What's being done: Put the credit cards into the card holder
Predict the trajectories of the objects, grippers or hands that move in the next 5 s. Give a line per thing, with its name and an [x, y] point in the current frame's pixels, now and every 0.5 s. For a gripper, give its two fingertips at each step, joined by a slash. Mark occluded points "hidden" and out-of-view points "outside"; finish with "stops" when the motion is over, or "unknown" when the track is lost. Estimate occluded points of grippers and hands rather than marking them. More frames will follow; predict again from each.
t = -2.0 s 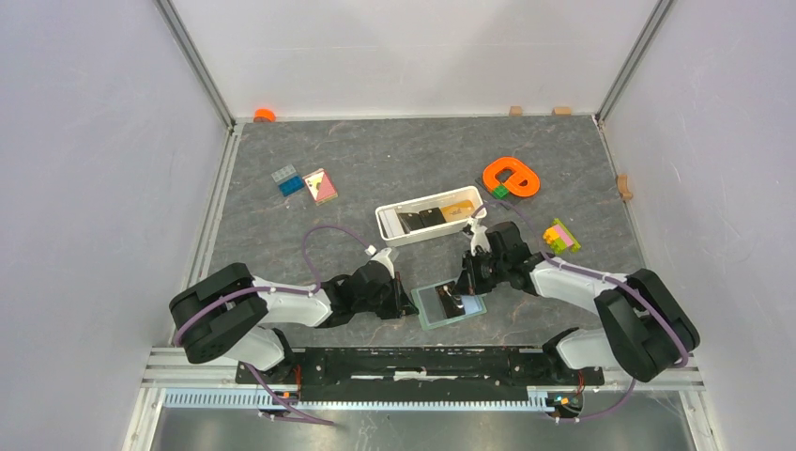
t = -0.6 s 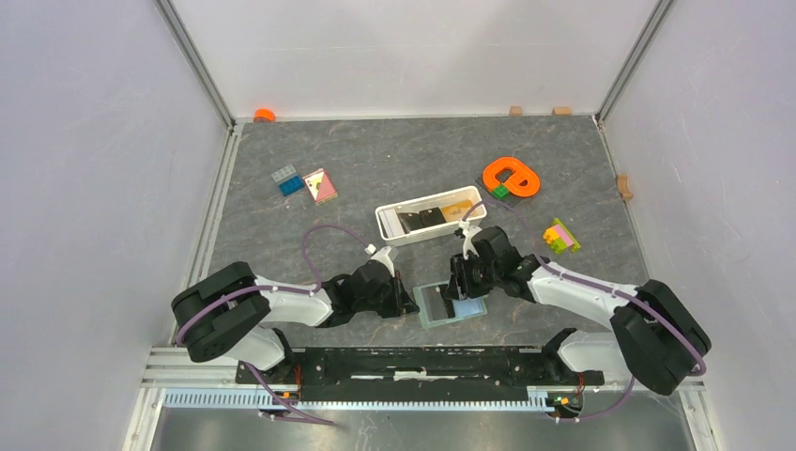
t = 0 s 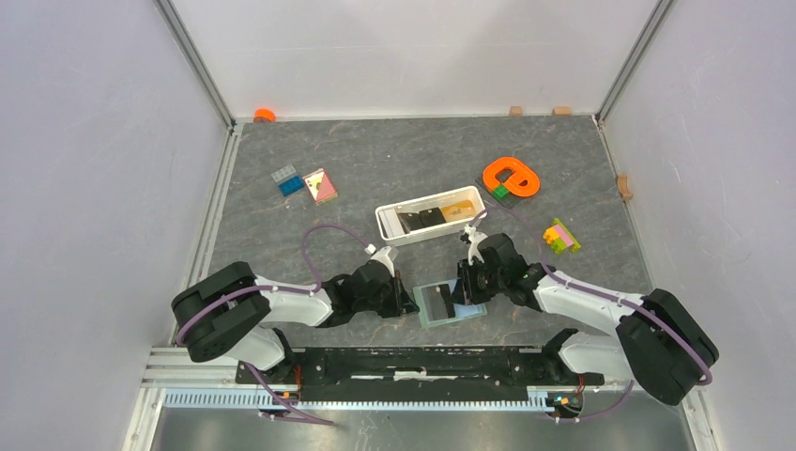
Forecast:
robot's left gripper: [418, 308]/[418, 308] [419, 308]/[419, 308] [419, 307]/[419, 307] [419, 307]/[419, 307] [401, 302]/[417, 300] [349, 236]/[379, 234] [319, 236]/[353, 237] [315, 234]/[349, 235] [315, 234]/[349, 235] [315, 234]/[348, 236] [308, 231]/[342, 232]
robot's right gripper: [450, 299]/[455, 298] [448, 303]/[448, 303] [445, 305]/[445, 305] [438, 297]/[440, 297] [437, 280]/[455, 273] [421, 228]/[447, 214] [386, 230]/[410, 214] [378, 235]/[402, 221] [372, 233]/[396, 219] [368, 234]/[393, 219] [371, 239]/[396, 225]

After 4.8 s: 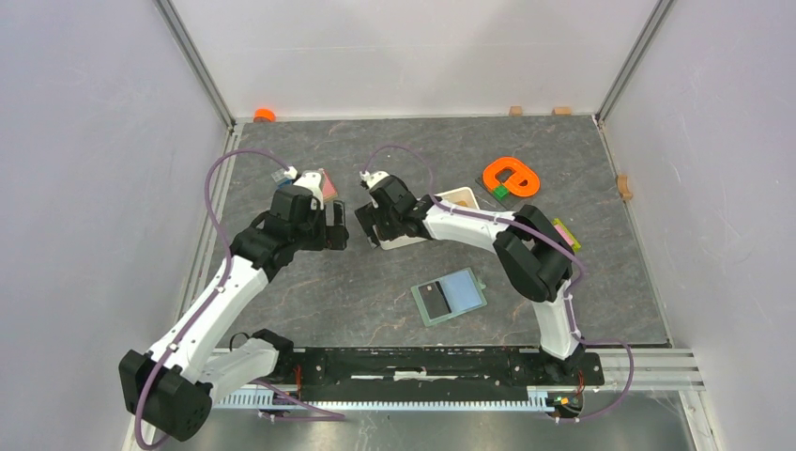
gold credit card: [454, 211] [451, 212] [449, 212] [448, 212] [445, 213] [443, 213] [412, 207] [418, 226] [421, 233] [423, 237] [424, 240]
robot's left gripper: [312, 233]/[345, 234] [306, 231]/[341, 232] [305, 231]/[340, 231] [305, 231]/[340, 231] [305, 232]/[339, 232] [305, 232]/[339, 232] [332, 226]/[360, 230] [393, 236]/[406, 248] [415, 246]/[418, 254] [416, 247]/[419, 255] [424, 253]/[425, 255]
robot's right gripper: [371, 239]/[396, 224] [367, 242]/[392, 227] [365, 238]/[389, 223] [368, 234]/[385, 223] [377, 230]/[383, 226] [386, 227]/[386, 227] [409, 205]/[409, 205] [425, 222]/[425, 222] [424, 230]/[424, 230] [426, 233]/[426, 233] [426, 238]/[426, 238]

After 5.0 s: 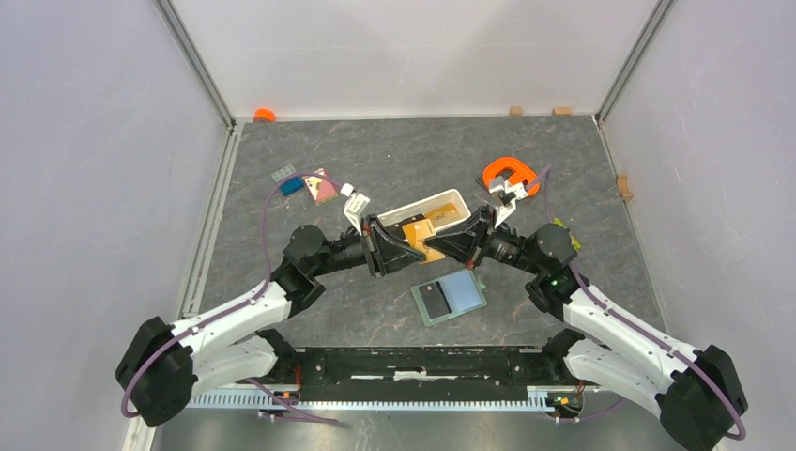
gold credit card: [424, 240] [423, 249] [423, 265] [424, 302] [426, 306] [429, 306] [430, 304] [433, 302] [435, 299] stops
robot's left gripper: [425, 253]/[426, 256] [428, 255]/[428, 255] [424, 273]/[424, 273] [426, 311]/[426, 311] [429, 315]/[429, 315] [431, 316]/[431, 316] [433, 314]/[433, 314] [435, 312]/[435, 312] [439, 308]/[439, 308] stops
robot's right gripper: [426, 238]/[426, 238] [426, 240]/[426, 240] [440, 245]/[463, 228] [475, 286]/[501, 280] [476, 292]/[485, 290] [477, 302]/[477, 302] [470, 293]/[489, 289] [485, 287]/[486, 287] stops

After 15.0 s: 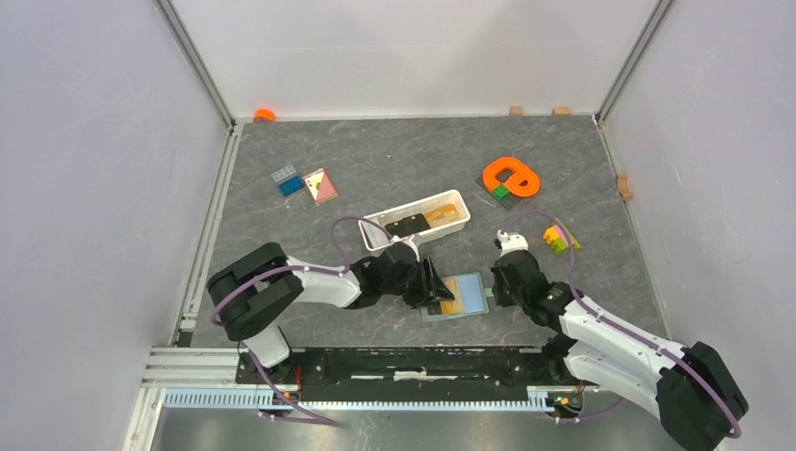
green card holder: [454, 297] [455, 297] [456, 296] [458, 294] [459, 294] [454, 293] [430, 301] [462, 289] hidden hidden hidden
black credit card: [439, 299] [439, 299] [440, 298] [442, 298] [443, 297] [440, 299] [417, 306] [453, 292] hidden hidden hidden
gold credit card: [450, 295] [452, 295] [461, 294] [467, 294] [468, 292] [461, 289] [432, 301] hidden hidden hidden hidden
robot's left gripper: [441, 301]/[453, 297] [440, 302]/[454, 300] [453, 298]/[467, 297] [465, 296]/[479, 296] [454, 293]/[473, 294] [416, 301]/[436, 302] [397, 296]/[415, 294] [387, 287]/[406, 283] [395, 288]/[414, 283] [400, 286]/[417, 282] [414, 280]/[431, 278]
robot's right gripper: [496, 289]/[496, 289] [496, 289]/[496, 289] [496, 289]/[496, 289] [496, 289]/[496, 289] [499, 288]/[499, 288] [485, 268]/[485, 268] [447, 291]/[447, 291] [479, 267]/[479, 267] [466, 279]/[466, 279] [430, 290]/[453, 274] [479, 240]/[509, 231]

